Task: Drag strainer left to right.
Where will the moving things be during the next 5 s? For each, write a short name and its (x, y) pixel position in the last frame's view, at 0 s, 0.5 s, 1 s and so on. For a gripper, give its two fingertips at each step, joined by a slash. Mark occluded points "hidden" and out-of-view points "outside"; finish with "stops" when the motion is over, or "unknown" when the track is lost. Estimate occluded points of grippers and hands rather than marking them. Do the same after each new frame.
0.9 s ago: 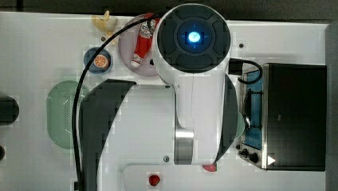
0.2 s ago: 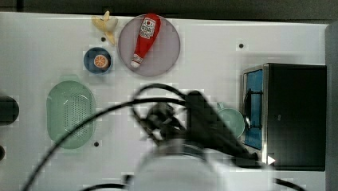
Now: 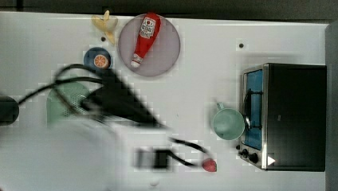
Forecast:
green oval strainer: (71, 114) (71, 114) (71, 114) (72, 114) (74, 114) (80, 114) (94, 113) (117, 113) (139, 114) (158, 114) (176, 115)
gripper: (140, 136)/(110, 102) (83, 135)/(66, 112) (72, 127)/(65, 103) (79, 118)/(79, 95) (90, 127)/(89, 106) (96, 124)/(96, 103) (111, 124)/(112, 103) (135, 125)/(137, 103) (154, 125)/(155, 104) (171, 122)/(173, 101) (189, 125)/(190, 105)

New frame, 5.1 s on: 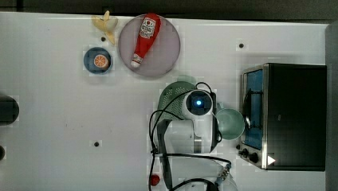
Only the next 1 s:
green oval strainer: (181, 115) (189, 114) hidden
gripper: (192, 125)/(193, 105) (201, 122)/(201, 101) (197, 115)/(187, 91)

